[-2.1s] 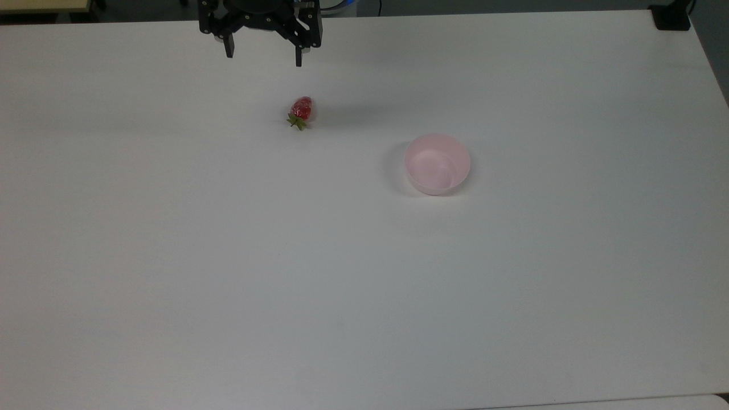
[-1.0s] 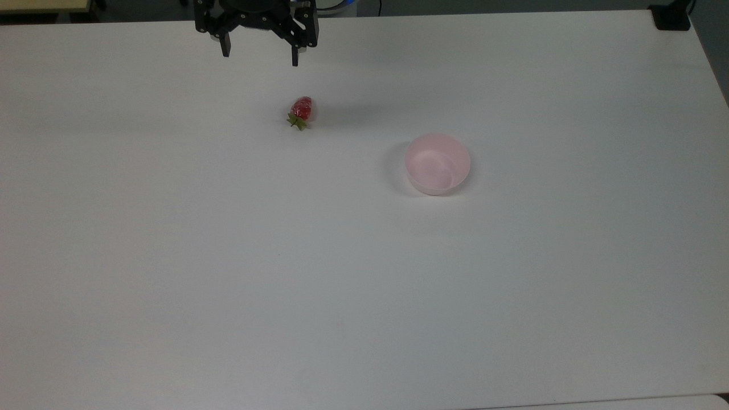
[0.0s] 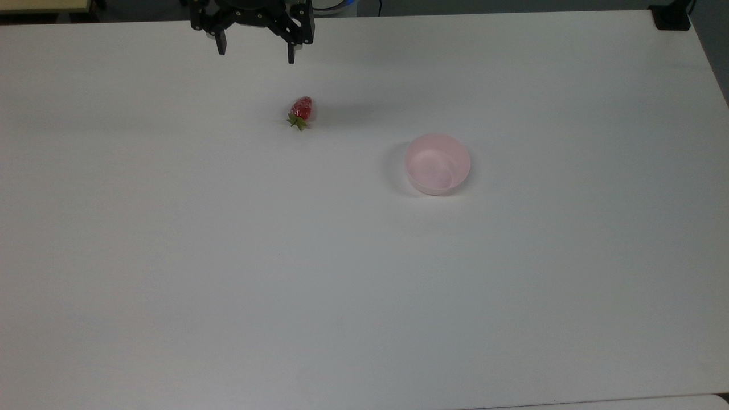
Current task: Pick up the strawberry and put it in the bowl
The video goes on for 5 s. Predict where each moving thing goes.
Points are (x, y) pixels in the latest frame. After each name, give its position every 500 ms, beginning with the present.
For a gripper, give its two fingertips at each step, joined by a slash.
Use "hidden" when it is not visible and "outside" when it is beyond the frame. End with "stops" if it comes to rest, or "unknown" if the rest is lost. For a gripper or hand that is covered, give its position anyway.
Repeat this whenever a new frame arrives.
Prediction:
black robot gripper: (222, 54)/(290, 63) (222, 54)/(290, 63) (222, 54)/(290, 63) (222, 54)/(290, 63) (218, 53)/(287, 62) (212, 51)/(282, 60) (210, 50)/(280, 59) (223, 60)/(292, 67) (247, 77)/(314, 81) (264, 91)/(323, 94) (284, 110)/(337, 111)

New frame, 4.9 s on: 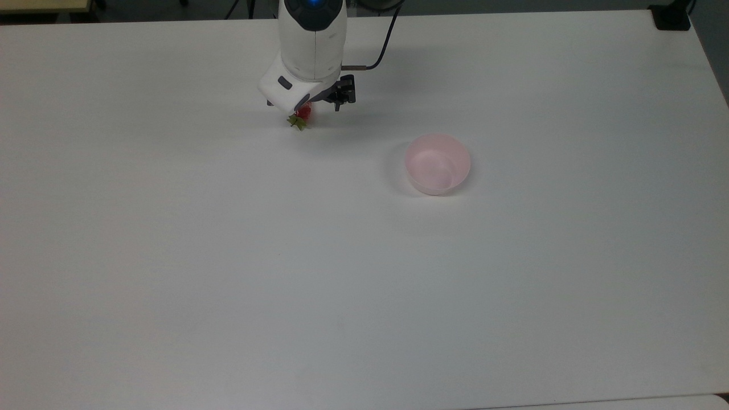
red strawberry: (301, 113) (301, 113) (305, 112) (310, 112) (308, 110) (309, 104) (310, 100) (311, 100) (314, 99) (322, 103) (370, 114)
black robot gripper: (284, 109)/(337, 110) (286, 115)/(333, 116) (287, 121)/(329, 122) (293, 122)/(324, 123) (293, 122)/(321, 123) (288, 113)/(329, 114) (287, 99)/(334, 100) (292, 97)/(329, 94) (303, 98)/(323, 96) (310, 101)/(332, 99) (355, 115)/(381, 111)

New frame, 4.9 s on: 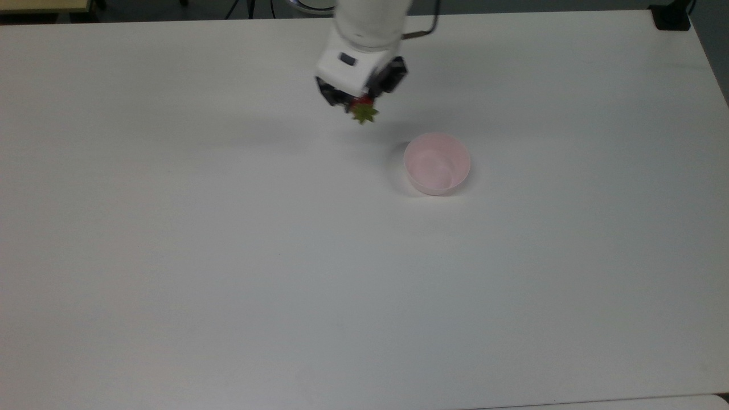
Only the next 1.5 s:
red strawberry: (362, 109) (429, 147) (448, 171) (448, 171)
black robot gripper: (347, 110)/(374, 107) (416, 147)/(443, 145) (398, 148)/(453, 142) (264, 73)/(332, 81)

